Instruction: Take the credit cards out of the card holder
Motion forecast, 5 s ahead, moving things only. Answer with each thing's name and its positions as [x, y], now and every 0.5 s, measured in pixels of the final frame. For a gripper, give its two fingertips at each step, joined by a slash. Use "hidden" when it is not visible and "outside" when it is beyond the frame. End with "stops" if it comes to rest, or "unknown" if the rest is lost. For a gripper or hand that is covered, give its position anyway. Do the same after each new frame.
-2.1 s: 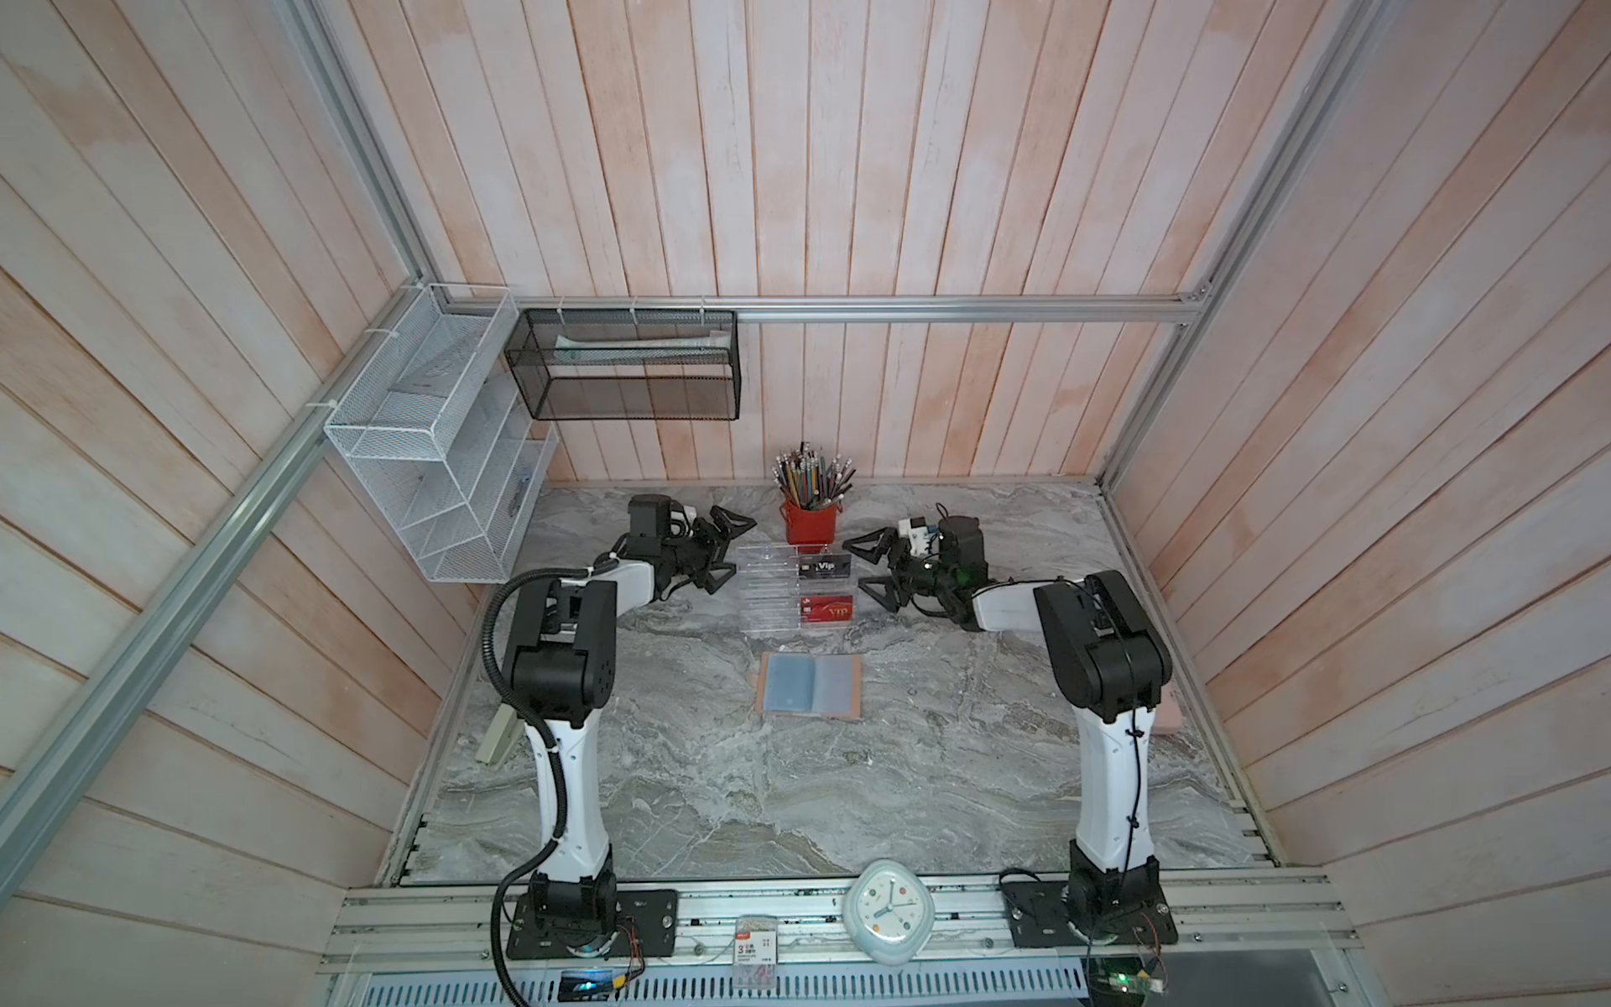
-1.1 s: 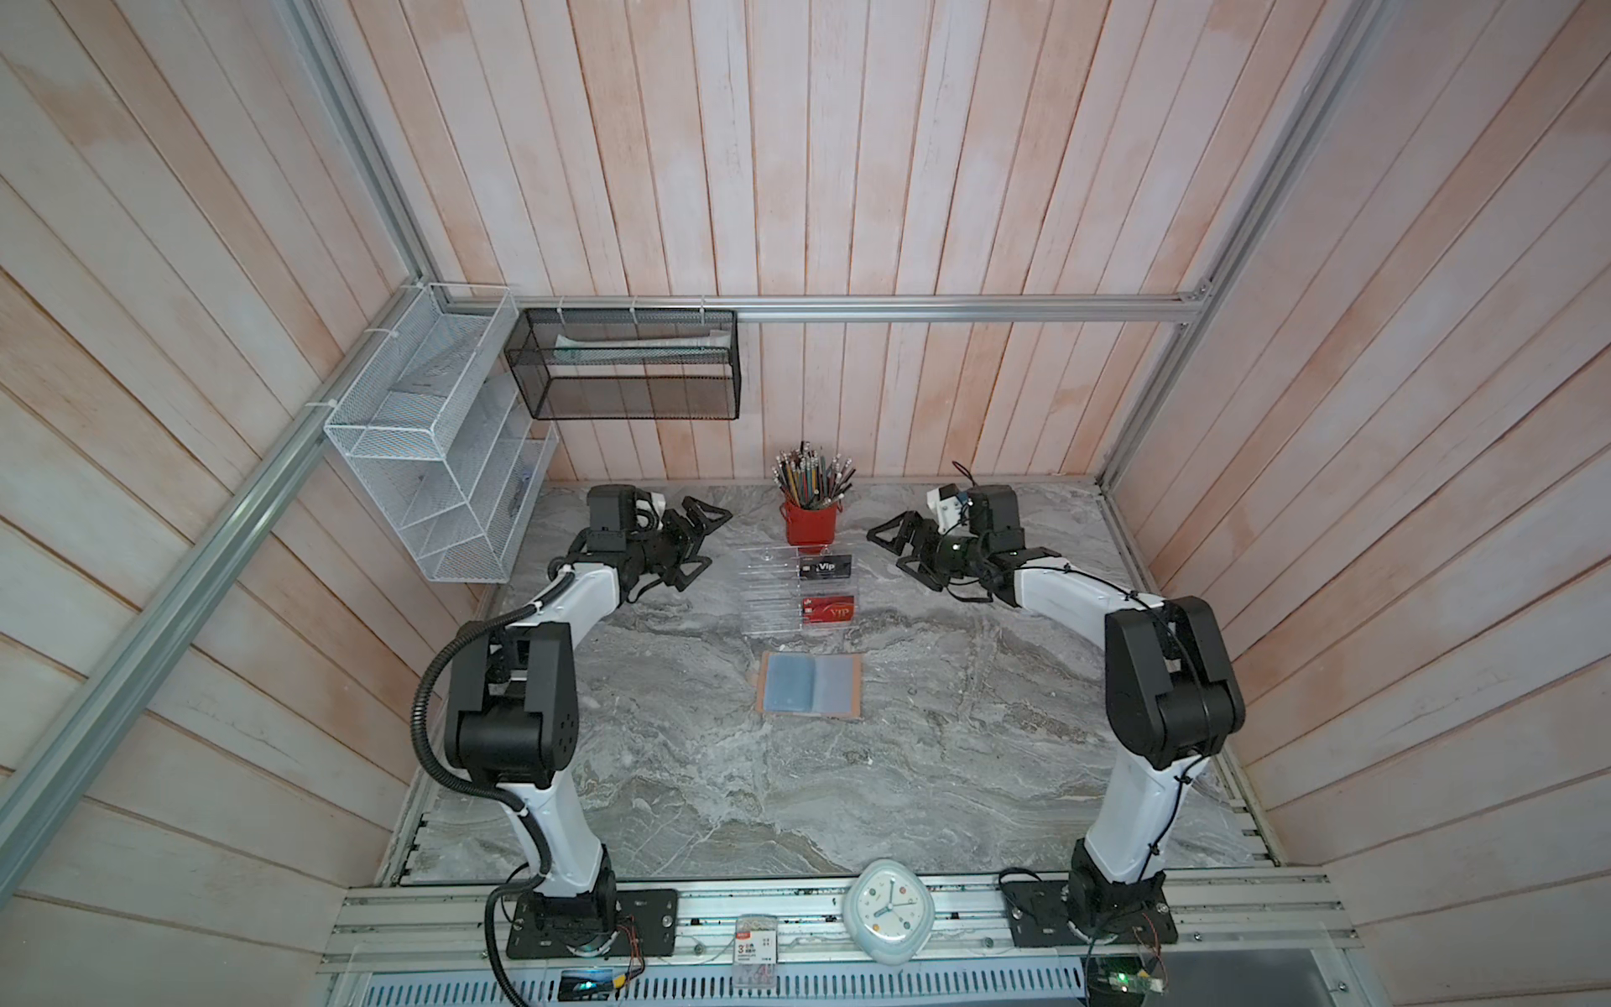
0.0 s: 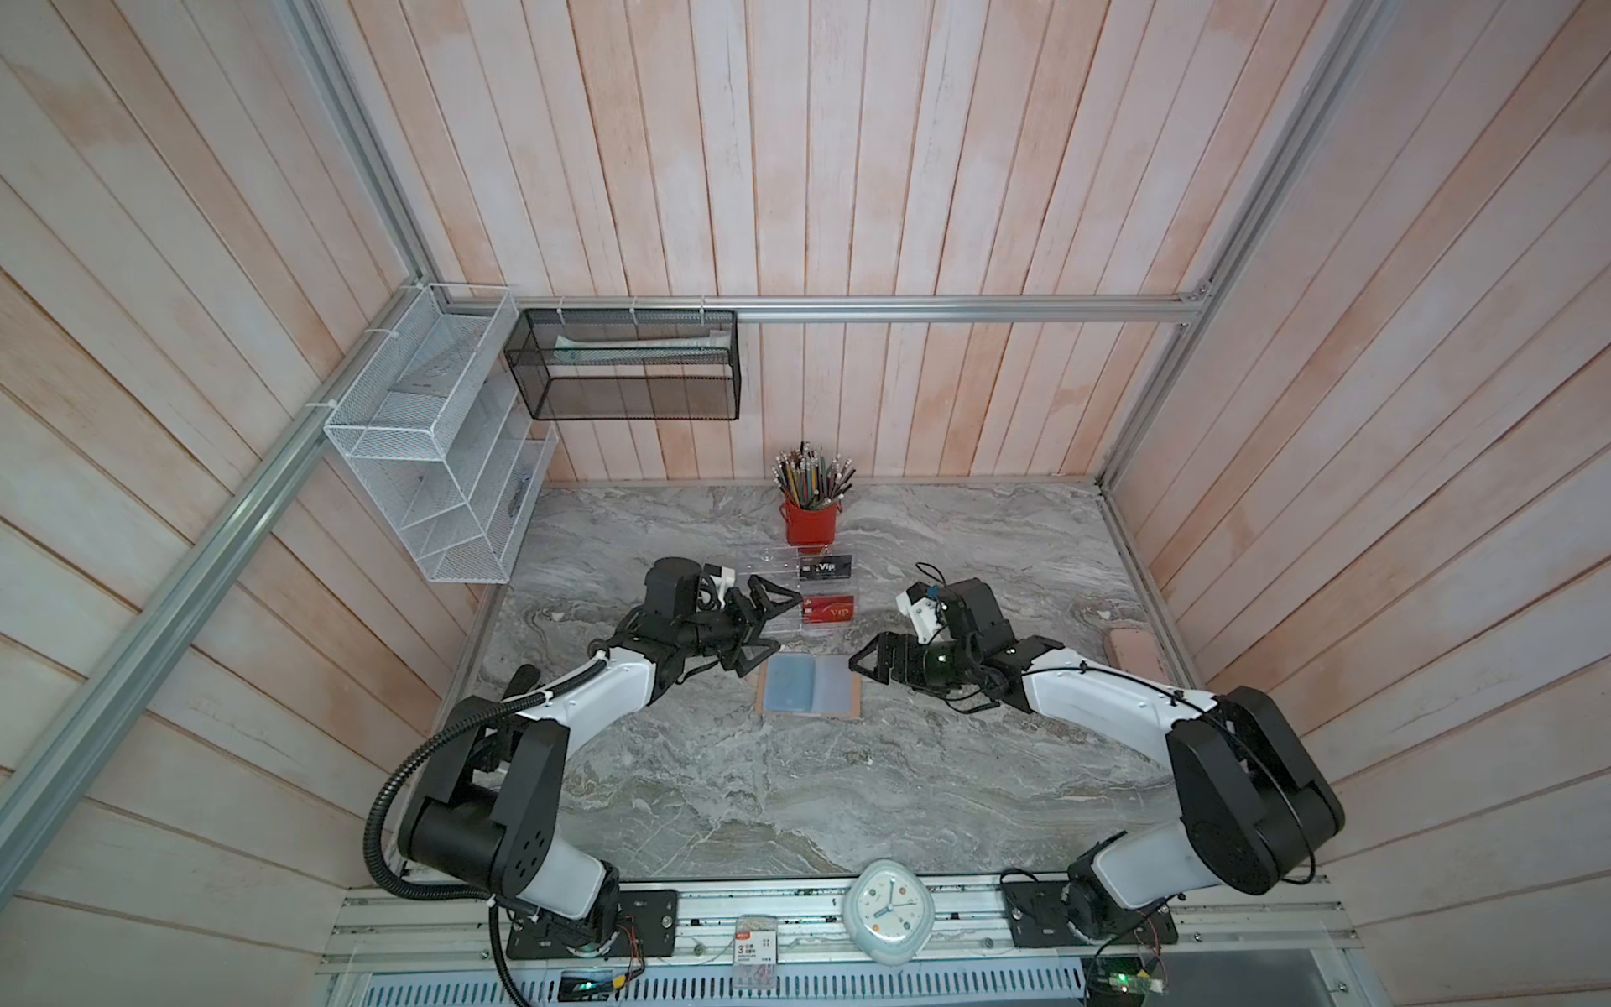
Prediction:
robot's left gripper: [779, 644]/[801, 599] [786, 656]/[808, 610] [770, 665]/[792, 618] [770, 675]/[792, 627] [763, 675]/[782, 626] stops
robot's right gripper: [851, 663]/[891, 674] [823, 669]/[856, 683] [794, 674]/[828, 683] [805, 674]/[857, 676] [785, 674]/[840, 674] [789, 679]/[847, 677] [772, 681]/[831, 676] [772, 680]/[831, 676] [785, 683]/[843, 679] [810, 680]/[870, 680] [837, 682]/[897, 685]

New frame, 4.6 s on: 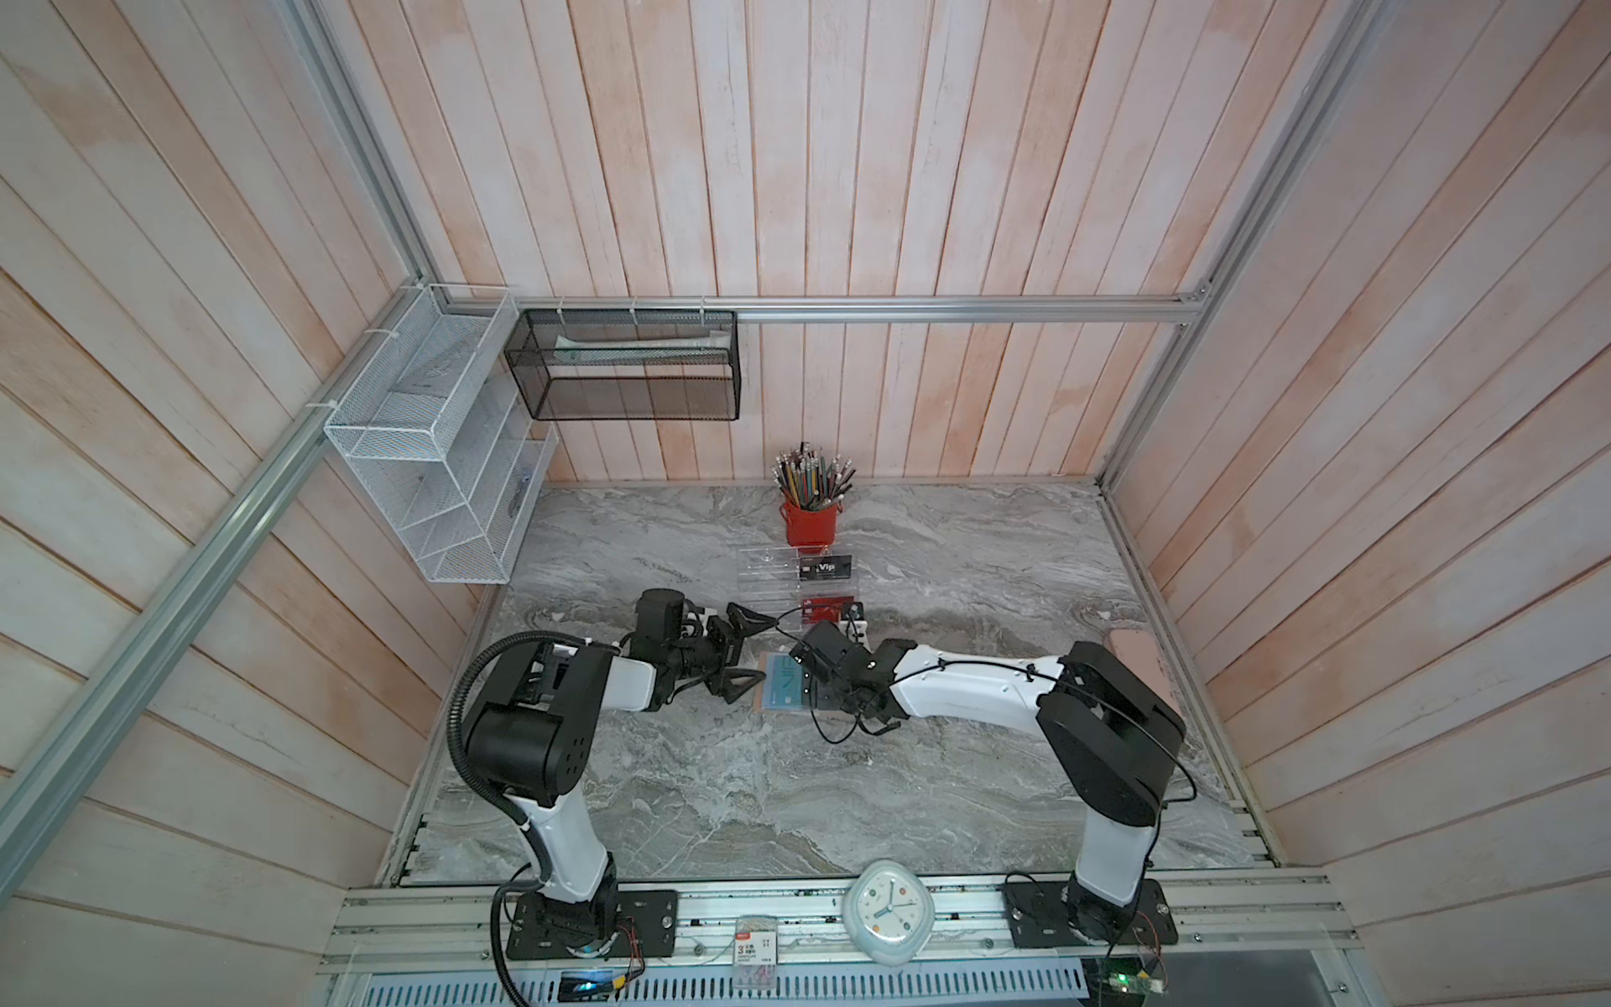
robot's right gripper: [816, 680]/[875, 681] [839, 682]/[900, 685] [822, 680]/[882, 682] [787, 679]/[845, 678] [785, 682]/[843, 683] [789, 687]/[848, 687] [785, 686]/[836, 686] [784, 684]/[819, 684] [783, 683]/[809, 684] [795, 686]/[807, 687] [811, 684]/[813, 684]

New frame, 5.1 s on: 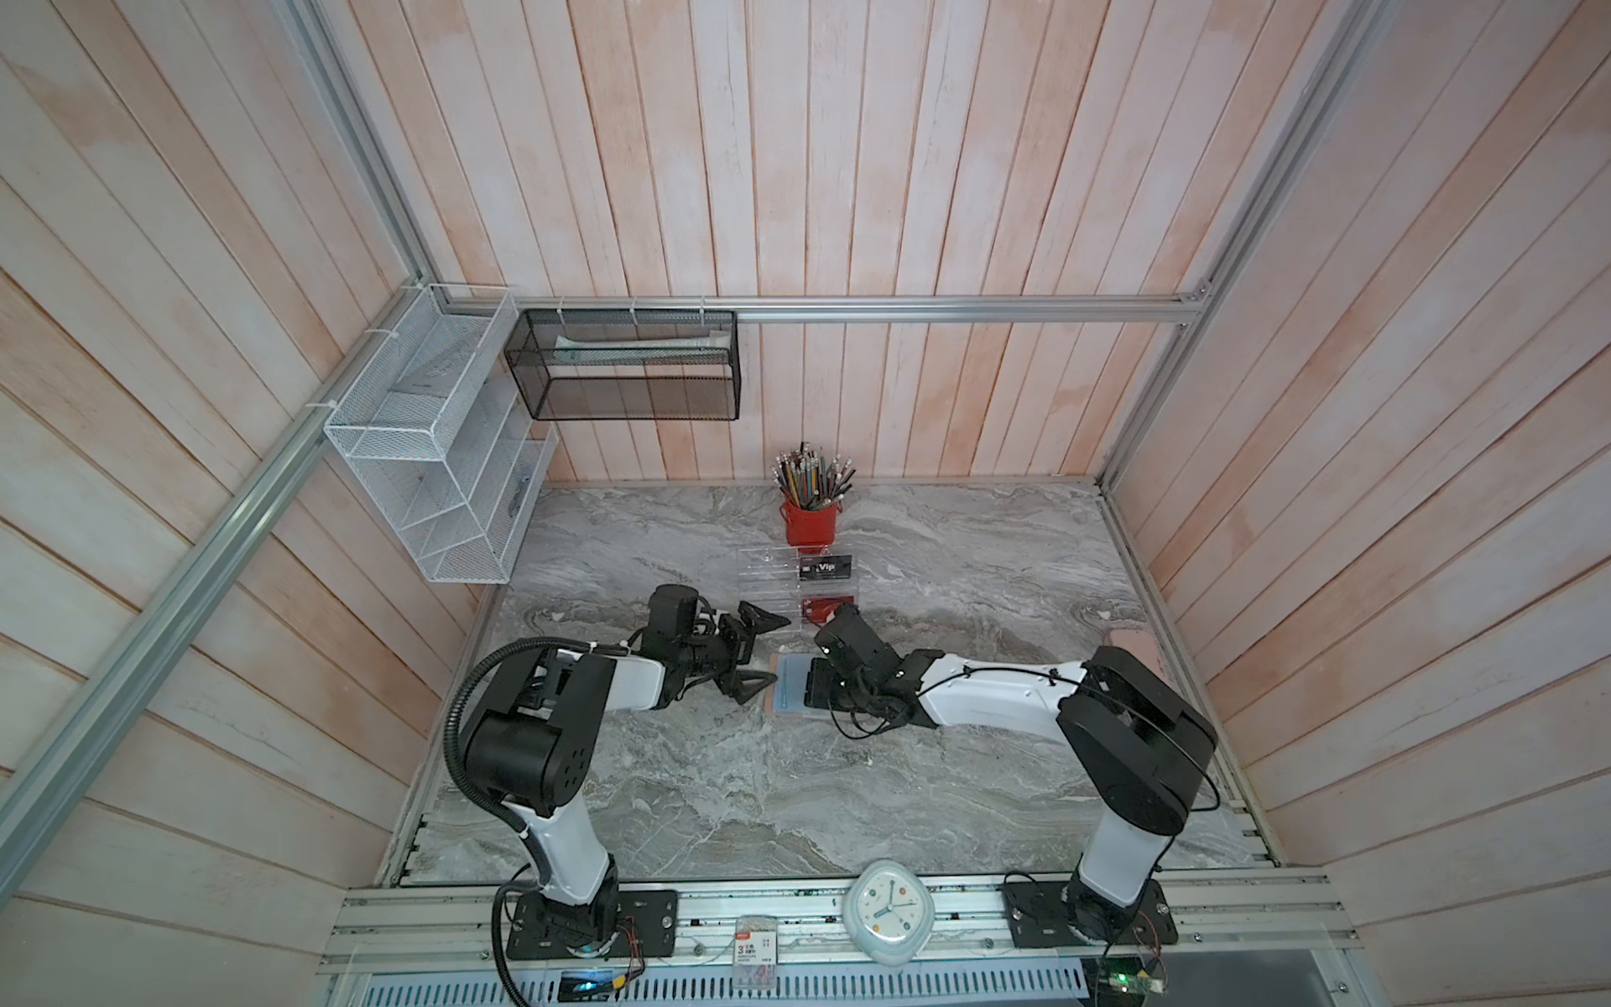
robot's left gripper: [776, 676]/[789, 623] [788, 666]/[801, 613] [803, 669]/[819, 617] [812, 672]/[829, 620] [825, 672]/[844, 620] [837, 685]/[856, 633] [826, 681]/[843, 628] [812, 673]/[828, 620] [792, 677]/[810, 625] stops
robot's right gripper: [811, 684]/[813, 684] [823, 685]/[824, 685] [824, 682]/[826, 683] [822, 682]/[837, 686] [857, 673]/[901, 690] [869, 684]/[913, 700] [849, 694]/[882, 708] [826, 681]/[850, 691] [815, 682]/[831, 690] [809, 684]/[821, 692] [808, 684]/[815, 690]

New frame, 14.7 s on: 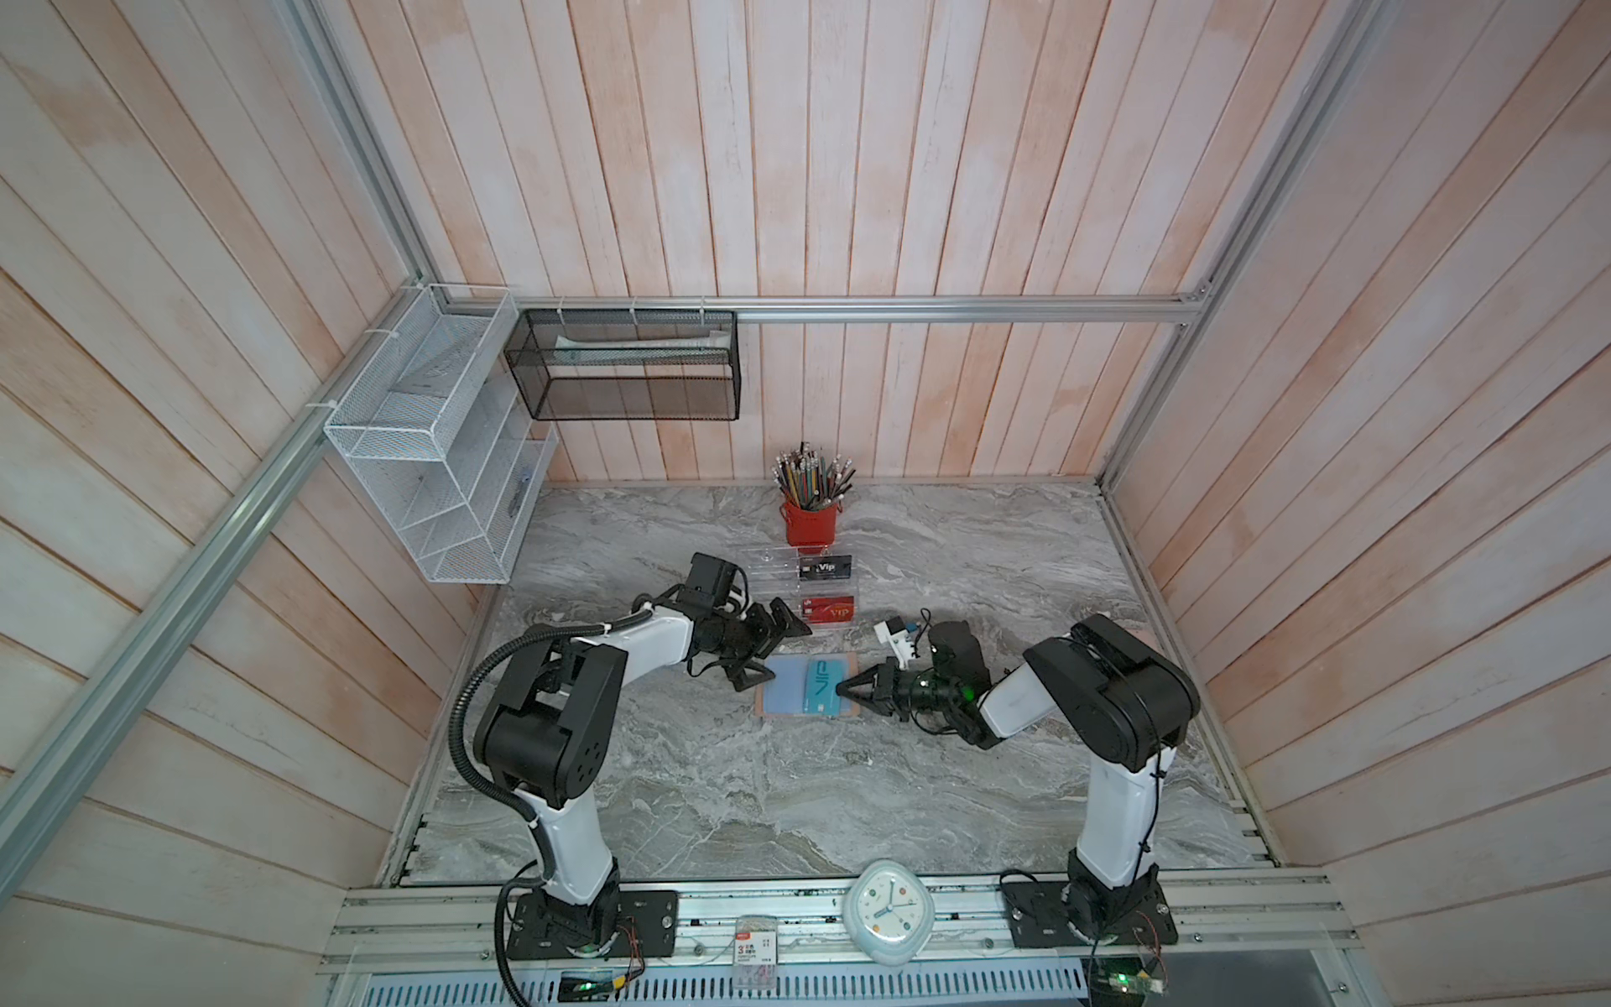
teal credit card: [823, 687] [828, 682] [831, 670] [831, 654] [831, 646] [831, 642] [829, 634] [826, 619] [822, 604] [810, 582] hidden
robot's left gripper: [775, 674]/[810, 633] [776, 668]/[812, 627] [784, 659]/[818, 619] [800, 638]/[821, 613] [815, 639]/[831, 625] [822, 637]/[830, 629] [828, 633]/[831, 631] [831, 625]/[832, 625] [830, 606]/[831, 606] [802, 574]/[803, 574] [809, 527]/[810, 527]
robot's right gripper: [838, 689]/[838, 690] [843, 684]/[843, 685] [846, 677]/[846, 677] [845, 655]/[846, 656] [846, 649]/[846, 650] [845, 648]/[845, 649] [847, 644]/[847, 645] [846, 641]/[846, 644] [855, 631]/[857, 647] [886, 623]/[902, 644] [895, 636]/[917, 658]

